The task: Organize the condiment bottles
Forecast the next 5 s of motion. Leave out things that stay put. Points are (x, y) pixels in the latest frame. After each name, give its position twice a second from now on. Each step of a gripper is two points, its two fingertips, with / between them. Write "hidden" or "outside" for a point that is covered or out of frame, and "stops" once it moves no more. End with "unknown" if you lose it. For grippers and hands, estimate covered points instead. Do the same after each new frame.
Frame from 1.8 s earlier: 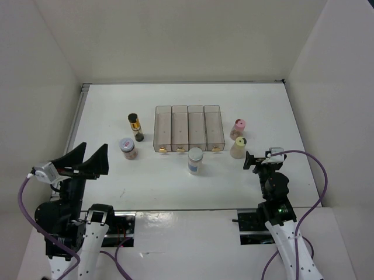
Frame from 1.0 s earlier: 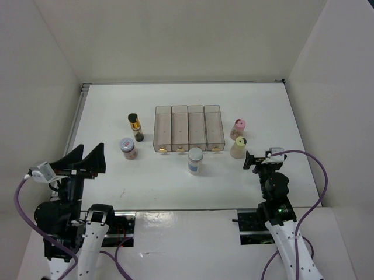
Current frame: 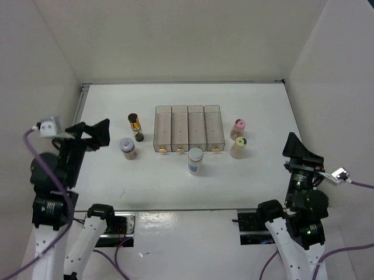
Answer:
slim gold bottle with black cap: (136, 127) (136, 127) (136, 127) (136, 127) (136, 127) (136, 127) (136, 127) (138, 119) (151, 104) (156, 110) (160, 115)
robot's left gripper: (85, 121)/(108, 118) (104, 121)/(125, 118) (116, 121)/(136, 119) (123, 116)/(143, 116) (122, 117)/(142, 117) (126, 120)/(142, 121) (129, 121)/(140, 122) (132, 117)/(141, 118) (145, 98)/(155, 100) (152, 104)/(162, 107) (157, 108)/(166, 110)
robot's right gripper: (292, 131)/(296, 142) (261, 132)/(268, 138) (251, 97)/(269, 104) (234, 95)/(255, 98) (230, 100)/(250, 101) (227, 101)/(247, 103) (227, 101)/(247, 103) (228, 101)/(248, 103) (230, 101)/(250, 105) (230, 105)/(249, 109) (228, 108)/(247, 113)

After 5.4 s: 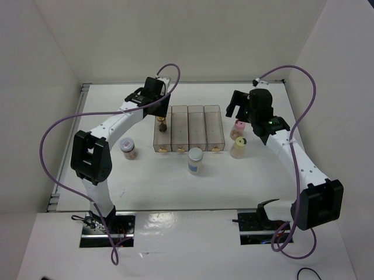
short jar with grey lid: (129, 148) (129, 148) (129, 148) (129, 148) (129, 148) (129, 148) (129, 148) (129, 148) (136, 143) (147, 134) (158, 126)
robot's left gripper: (157, 111)/(166, 113) (157, 112)/(166, 114) (155, 109)/(173, 113) (110, 107)/(133, 103) (114, 145)/(134, 140) (116, 145)/(136, 139) (116, 148)/(134, 141) (118, 149)/(133, 143) (119, 149)/(133, 144) (125, 138)/(141, 137) (148, 121)/(163, 123)
robot's right gripper: (228, 109)/(247, 113) (227, 109)/(246, 113) (226, 109)/(245, 114) (224, 110)/(243, 114) stops

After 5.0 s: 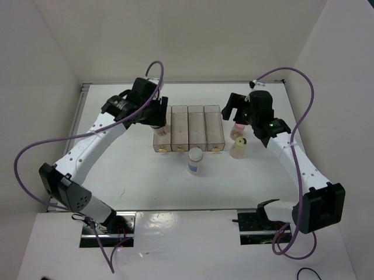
short jar with grey lid: (159, 125) (173, 123) (179, 124) (180, 126) stops
robot's left gripper: (150, 120)/(165, 122) (169, 118)/(183, 122) (173, 120)/(186, 124) (174, 121)/(187, 125) (175, 120)/(188, 124) (175, 124)/(188, 127) (173, 121)/(189, 125) (166, 83)/(187, 86) (119, 76)/(141, 73) (102, 99)/(124, 94) (104, 113)/(125, 108)
robot's right gripper: (223, 111)/(241, 115) (224, 112)/(243, 115) (224, 112)/(243, 115) (223, 114)/(242, 117) (222, 115)/(241, 117) (214, 118)/(233, 119) (208, 120)/(226, 120) (192, 133)/(209, 128) (186, 145)/(204, 137) (185, 151)/(203, 142) (186, 156)/(203, 148)

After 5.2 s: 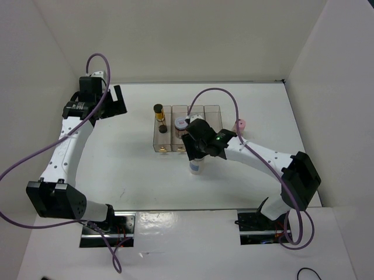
white shaker with blue label: (196, 160) (197, 162) (206, 124) (206, 118) (203, 119) (200, 121) (197, 122) stops
robot's left gripper: (104, 113)/(125, 108) (105, 114)/(125, 110) (104, 114)/(125, 109) (105, 115)/(125, 110) (107, 116)/(127, 111) (107, 116)/(127, 111) (107, 116)/(127, 111) (108, 117)/(128, 112) (113, 122)/(132, 118) stops
robot's right gripper: (189, 155)/(201, 150) (189, 155)/(202, 150) (198, 113)/(212, 111) (200, 107)/(214, 106) (195, 108)/(208, 106) (193, 112)/(205, 111) (190, 115)/(202, 113) (185, 108)/(204, 106) (226, 98)/(246, 103) (231, 121)/(250, 126) (232, 121)/(248, 126)

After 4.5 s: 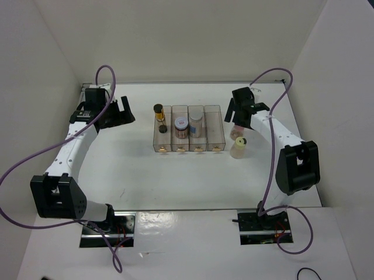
pink-capped spice bottle: (238, 129) (238, 129) (238, 129) (236, 121) (217, 109) (213, 116) (213, 119) stops
yellow-capped spice bottle: (238, 148) (238, 148) (238, 148) (238, 148) (238, 148) (238, 148) (238, 148) (238, 148) (238, 148) (238, 148) (238, 140)
robot's right gripper: (231, 121)/(250, 126) (232, 121)/(248, 126) (237, 123)/(246, 126) (237, 109)/(248, 112) (215, 100)/(226, 101) (210, 109)/(221, 110) (207, 112)/(224, 113) (215, 98)/(236, 101) (229, 137)/(249, 143) (231, 143)/(248, 148) (236, 142)/(247, 145)

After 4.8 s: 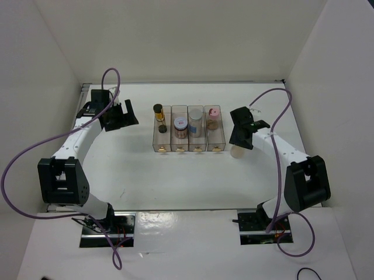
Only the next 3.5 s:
yellow-capped spice bottle: (238, 148) (238, 123) (224, 125) (216, 131) stops
robot's right gripper: (236, 143)/(246, 146) (235, 118)/(246, 122) (220, 122)/(231, 124) (213, 128)/(223, 129) (212, 130)/(223, 131) (207, 121)/(227, 123) (233, 95)/(255, 102) (244, 114)/(264, 123)

